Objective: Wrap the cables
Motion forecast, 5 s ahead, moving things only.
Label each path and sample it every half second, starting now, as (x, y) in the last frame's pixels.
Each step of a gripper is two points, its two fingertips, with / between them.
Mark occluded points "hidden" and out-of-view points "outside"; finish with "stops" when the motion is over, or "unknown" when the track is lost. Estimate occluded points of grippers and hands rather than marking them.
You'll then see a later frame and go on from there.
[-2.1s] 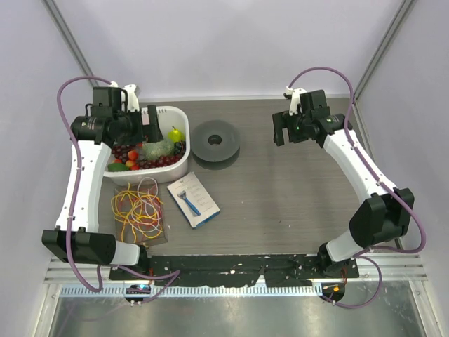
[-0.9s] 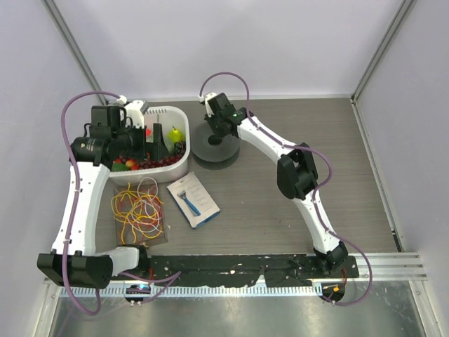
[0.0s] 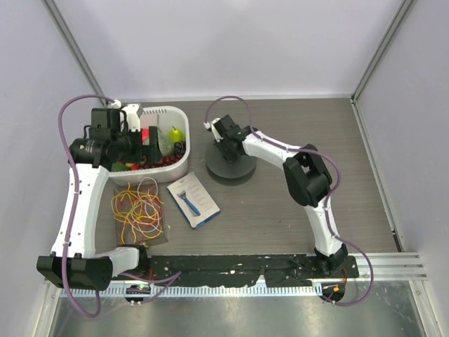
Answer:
dark grey spool: (231, 161) (246, 175) (250, 178) stops
thin yellow cable: (136, 209) (136, 209) (136, 209) (136, 209) (136, 209) (136, 209) (136, 209) (136, 209) (136, 209) (134, 206) (130, 196)
robot's left gripper: (136, 156)/(161, 156) (126, 173)/(150, 180) (127, 180)/(146, 190) (140, 188)/(148, 206) (147, 193)/(145, 206) (150, 205)/(148, 214) (149, 199)/(147, 206) (148, 193)/(147, 199) (149, 199)/(147, 204) (141, 191)/(141, 191) (123, 167)/(123, 167)
robot's right gripper: (230, 158)/(231, 158) (250, 179)/(252, 178) (240, 167)/(252, 156) (236, 154)/(253, 137) (232, 159)/(247, 139) (227, 163)/(241, 143) (226, 165)/(238, 146) (225, 166)/(238, 147) (224, 166)/(237, 148) (219, 165)/(231, 147) (181, 186)/(188, 165)

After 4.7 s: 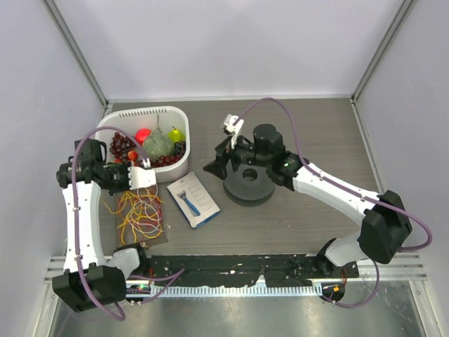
thin yellow cable: (132, 204) (128, 188) (121, 162) (112, 149) (105, 139) (102, 137) (100, 138) (109, 134) (192, 102) (272, 114) (291, 118)
robot's left gripper: (133, 182)/(133, 182) (117, 156)/(117, 156) (92, 109)/(92, 109) (80, 92)/(80, 92) (74, 87)/(74, 87) (75, 86)/(75, 86) (77, 96)/(77, 96) (80, 97)/(80, 97) (146, 82)/(146, 82) (234, 98)/(234, 98) (224, 87)/(224, 87)
robot's right gripper: (204, 168)/(214, 150) (171, 195)/(176, 173) (162, 188)/(169, 166) (132, 202)/(137, 179) (113, 204)/(118, 183) (106, 192)/(106, 192) (84, 191)/(84, 191) (95, 180)/(95, 180) (216, 100)/(216, 100) (334, 108)/(334, 108) (359, 133)/(359, 133)

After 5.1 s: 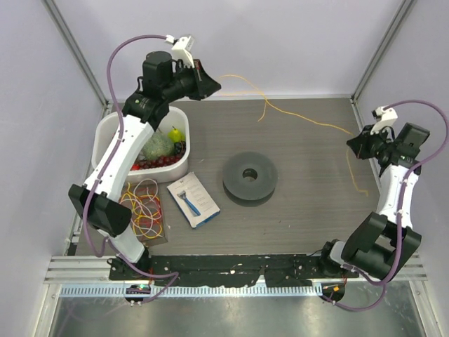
thin yellow cable: (291, 116) (267, 147) (269, 145) (275, 143) (292, 136) (297, 141) (299, 141) (298, 139) (298, 136) (297, 137) (291, 138)
robot's left gripper: (222, 86)/(222, 86) (243, 110)/(243, 110) (250, 105)/(250, 105) (253, 109)/(253, 109) (218, 95)/(230, 90) (231, 113)/(243, 129) (273, 143)/(281, 157) (284, 130)/(284, 131) (259, 122)/(272, 129) (245, 103)/(254, 129) (263, 125)/(268, 121)
robot's right gripper: (348, 142)/(348, 142) (306, 157)/(317, 147) (268, 151)/(275, 137) (253, 146)/(253, 145) (281, 117)/(282, 117) (300, 107)/(300, 107) (297, 110)/(297, 110) (298, 114)/(298, 114) (299, 105)/(299, 105) (294, 102)/(294, 102) (277, 112)/(277, 112)

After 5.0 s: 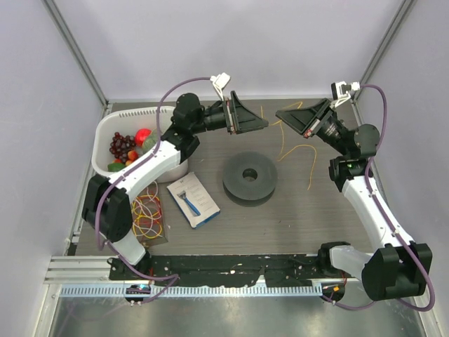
thin yellow cable: (291, 138) (290, 139) (288, 141) (282, 145) (276, 150) (276, 151) (272, 150) (239, 124) (230, 114) (231, 112) (238, 113)
robot's left gripper: (262, 125)/(267, 122) (267, 119)/(268, 115) (267, 119)/(267, 119) (248, 108)/(248, 108) (247, 113)/(247, 113) (246, 117)/(246, 117) (236, 114)/(236, 114) (129, 52)/(129, 52) (89, 50)/(89, 50) (90, 56)/(90, 56) (101, 54)/(101, 54)
robot's right gripper: (278, 112)/(278, 112) (272, 114)/(272, 114) (272, 113)/(272, 113) (274, 134)/(283, 134) (305, 171)/(317, 174) (305, 184)/(314, 186) (310, 185)/(310, 185) (361, 172)/(361, 172) (382, 171)/(382, 171) (383, 171)/(383, 171) (384, 174)/(384, 174)

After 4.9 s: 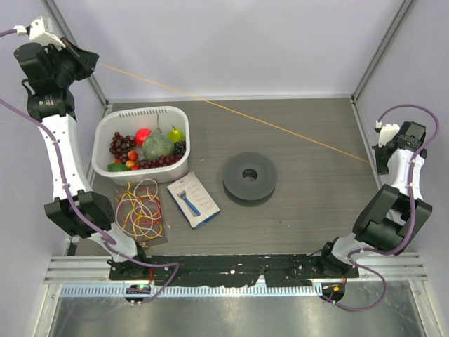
thin yellow cable: (233, 111) (275, 133) (296, 146) (298, 148) (299, 149) (299, 152) (300, 154) (300, 155) (299, 156) stops
robot's left gripper: (95, 54)/(95, 54) (220, 55)/(220, 55) (259, 88)/(259, 88) (260, 95)/(260, 95) (260, 101)/(260, 101) (253, 117)/(253, 117) (250, 130)/(250, 130) (249, 136)/(249, 136) (246, 147)/(246, 147) (243, 162)/(243, 162) (246, 167)/(246, 167)
robot's right gripper: (384, 173)/(384, 173) (378, 174)/(390, 174) (342, 155)/(361, 150) (271, 132)/(283, 116) (255, 123)/(260, 115) (260, 118)/(260, 118) (258, 125)/(258, 125) (257, 132)/(257, 132) (260, 143)/(262, 136) (261, 158)/(268, 135) (245, 174)/(246, 156)

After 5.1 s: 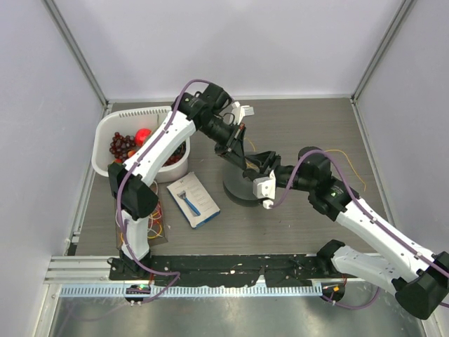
thin yellow cable: (300, 160) (300, 160) (300, 160) (300, 160) (301, 160) (312, 153) (321, 150) (323, 151) (323, 152) (320, 156) (316, 162)
robot's left gripper: (246, 168)/(246, 168) (246, 169)/(246, 169) (245, 172)/(245, 172) (245, 172)/(245, 172) (237, 166)/(249, 167) (215, 134)/(232, 140) (226, 150)/(239, 156) (237, 166)/(245, 168) (246, 168)/(247, 168) (248, 185)/(248, 185) (245, 182)/(246, 190)
robot's right gripper: (246, 171)/(246, 157) (249, 169)/(248, 159) (247, 164)/(247, 158) (248, 165)/(248, 161) (252, 155)/(252, 155) (300, 104)/(300, 104) (334, 105)/(334, 105) (324, 130)/(324, 130) (322, 134)/(322, 134) (309, 146)/(309, 146) (283, 171)/(283, 171)

